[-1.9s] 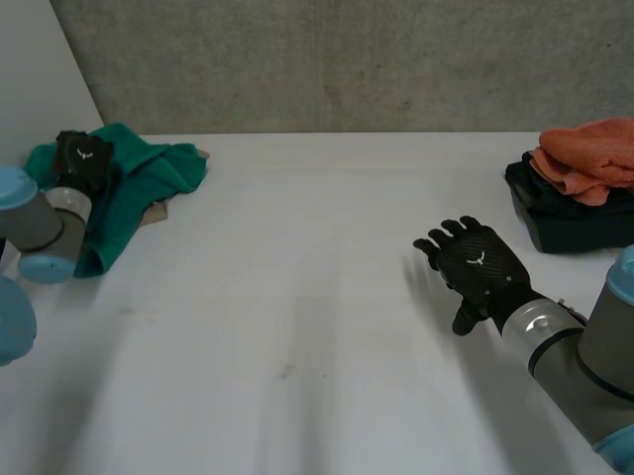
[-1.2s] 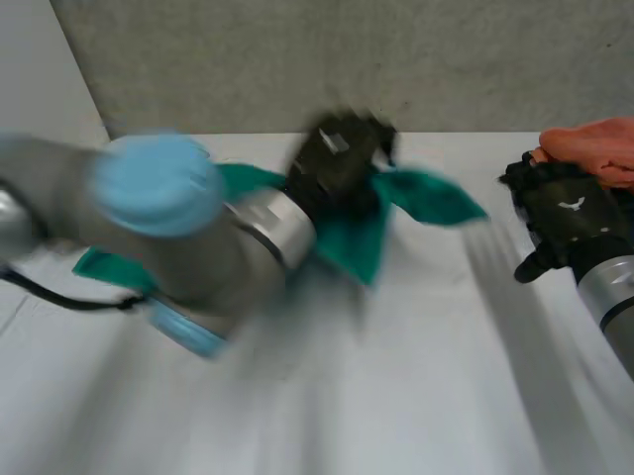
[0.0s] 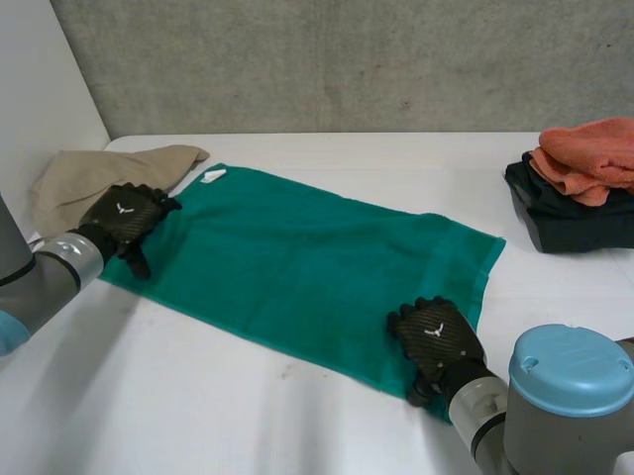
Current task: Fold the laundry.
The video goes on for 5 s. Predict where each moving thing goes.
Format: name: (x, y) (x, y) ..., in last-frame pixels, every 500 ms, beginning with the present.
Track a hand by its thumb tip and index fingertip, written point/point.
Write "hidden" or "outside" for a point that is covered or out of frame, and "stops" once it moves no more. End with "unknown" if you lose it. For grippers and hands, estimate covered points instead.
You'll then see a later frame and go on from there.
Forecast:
green towel: (311, 280) (303, 255) (303, 245) (305, 245) (305, 245) (305, 245) (305, 245) (305, 245) (309, 246) stops
left robot hand: (146, 276)/(180, 207) (139, 282)/(168, 221) (138, 288)/(163, 236) (147, 286)/(171, 239) (159, 274)/(178, 235) (160, 268)/(177, 228) (143, 292)/(167, 242) (148, 286)/(172, 235) (163, 257)/(179, 219) (165, 262)/(185, 215) (176, 248)/(188, 214)
right robot hand: (414, 401)/(390, 329) (458, 321)/(435, 264) (489, 285)/(467, 236) (495, 287)/(474, 240) (491, 292)/(471, 244) (491, 293)/(471, 245) (491, 296)/(470, 246) (488, 301)/(468, 254) stops

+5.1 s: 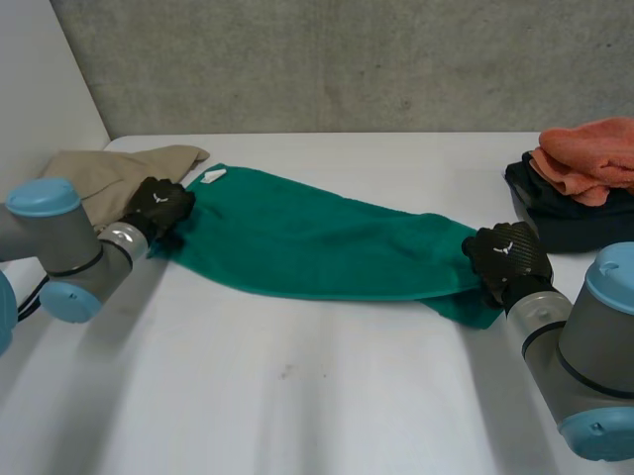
green towel: (314, 245) (332, 192) (335, 99) (337, 44) (335, 141) (334, 238) (337, 279) (337, 279) (334, 275) (334, 275) (370, 278)
left robot hand: (178, 244)/(188, 214) (81, 105)/(95, 83) outside outside outside (162, 249)/(178, 220) (179, 244)/(202, 182) (170, 272)/(203, 208) (160, 208)/(177, 133) (192, 242)/(216, 160) (191, 244)/(217, 157)
right robot hand: (488, 302)/(468, 254) (536, 233)/(518, 201) outside outside outside (502, 243)/(485, 215) (493, 222)/(477, 170) (508, 297)/(473, 228) (519, 296)/(484, 220) (534, 309)/(512, 261) (506, 259)/(483, 219)

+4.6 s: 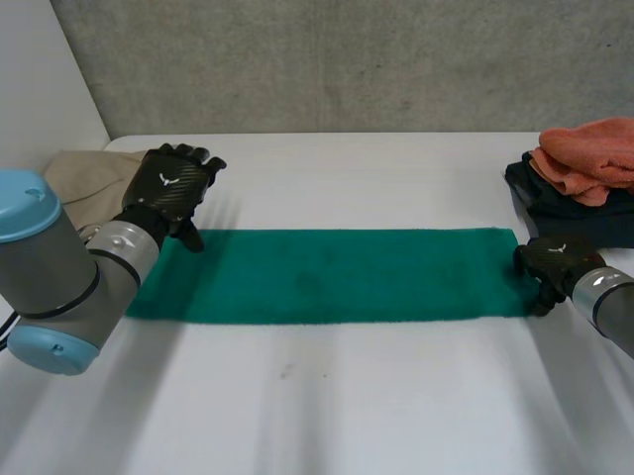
green towel: (334, 275) (379, 279) (384, 285) (336, 291) (319, 285) (318, 295) (318, 295) (318, 295) (319, 260) (418, 149) (616, 120)
left robot hand: (198, 248)/(224, 165) (189, 243)/(216, 155) (198, 239)/(228, 147) (228, 239)/(261, 145) (225, 240)/(258, 144) (250, 245)/(272, 150) (273, 315)/(292, 233) (341, 273)/(408, 176) (351, 246)/(424, 149) (342, 190)/(402, 87) (357, 184)/(421, 67)
right robot hand: (537, 312)/(518, 269) (499, 246)/(474, 206) (447, 240)/(413, 188) (373, 311)/(328, 236) (289, 327)/(246, 284) (351, 294)/(316, 209) (382, 305)/(351, 228) (349, 353)/(310, 274) (343, 291)/(316, 234) (381, 153)/(369, 107) outside

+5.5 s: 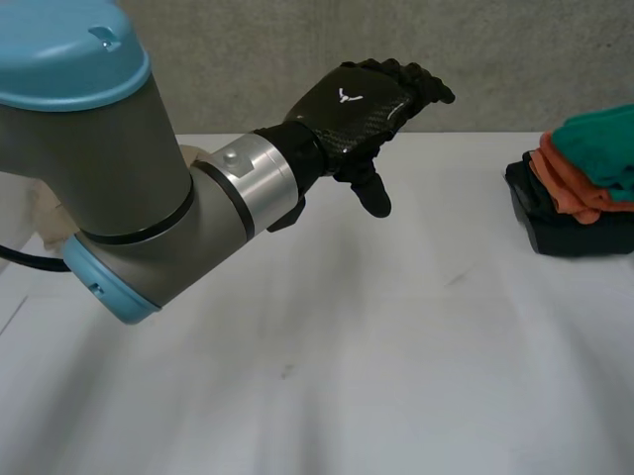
tan shorts: (109, 191) (109, 191) (109, 191) (132, 197) (248, 227) (320, 257) (325, 280) (330, 265) (336, 244) (335, 249) (332, 258)
left robot hand: (382, 213)/(453, 100) (304, 180)/(358, 65) (89, 196)/(109, 127) (138, 226)/(160, 164) (259, 218)/(280, 159) (299, 217)/(324, 151) (227, 238)/(258, 167) (200, 257)/(217, 228) (192, 233)/(206, 205) (200, 233)/(214, 204) (207, 231)/(226, 189)
right robot hand: outside outside (458, 291)/(419, 205) (460, 306)/(423, 221) (469, 300)/(435, 213) (472, 305)/(440, 216) (447, 332)/(416, 247) (425, 275)/(401, 226) (460, 202)/(446, 161) (395, 325)/(381, 261) (386, 344)/(370, 269)

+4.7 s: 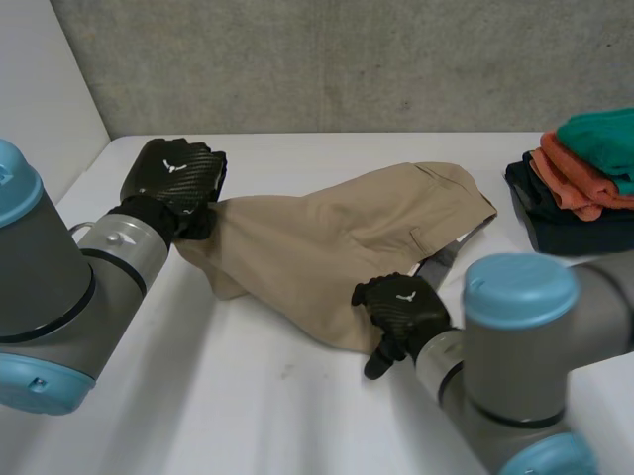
tan shorts: (335, 250) (330, 264) (326, 277) (322, 287) (323, 282) (323, 276) (331, 244) (348, 171) (339, 78) (336, 197) (345, 312)
left robot hand: (203, 234)/(217, 203) (210, 229)/(232, 180) (217, 224)/(247, 156) (221, 223)/(255, 144) (211, 236)/(239, 177) (200, 248)/(224, 210) (199, 215)/(218, 190) (212, 114)/(228, 92) (203, 43)/(220, 22) (210, 268)/(231, 232) (237, 388)/(277, 342)
right robot hand: (369, 374)/(355, 301) (397, 324)/(380, 249) (425, 274)/(406, 196) (441, 242)/(421, 164) (411, 279)/(392, 211) (381, 316)/(362, 259) (390, 278)/(374, 230) (459, 126)/(446, 89) (489, 21)/(481, 4) (467, 239)/(443, 207) (482, 357)/(452, 322)

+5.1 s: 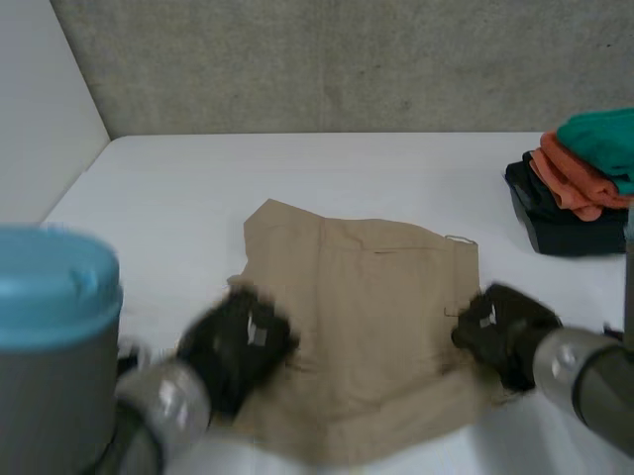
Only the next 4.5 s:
tan shorts: (347, 332) (362, 245) (359, 256) (377, 263) (373, 272) (350, 279) (350, 280) (349, 279) (354, 250) (384, 143)
left robot hand: (243, 404)/(287, 356) (276, 191)/(291, 158) (297, 152)/(329, 37) (289, 215)/(329, 108) (263, 231)/(300, 127) (274, 219)/(302, 120) (319, 258)/(354, 174) (320, 239)/(369, 146) (355, 231)/(437, 122) (347, 179)/(413, 57)
right robot hand: (487, 372)/(457, 338) (461, 218)/(450, 180) (482, 242)/(462, 156) (519, 255)/(501, 201) (437, 277)/(415, 239) (334, 286)/(308, 227) (416, 269)/(393, 186) (401, 284)/(368, 198) (372, 287)/(346, 215) (420, 137)/(404, 87)

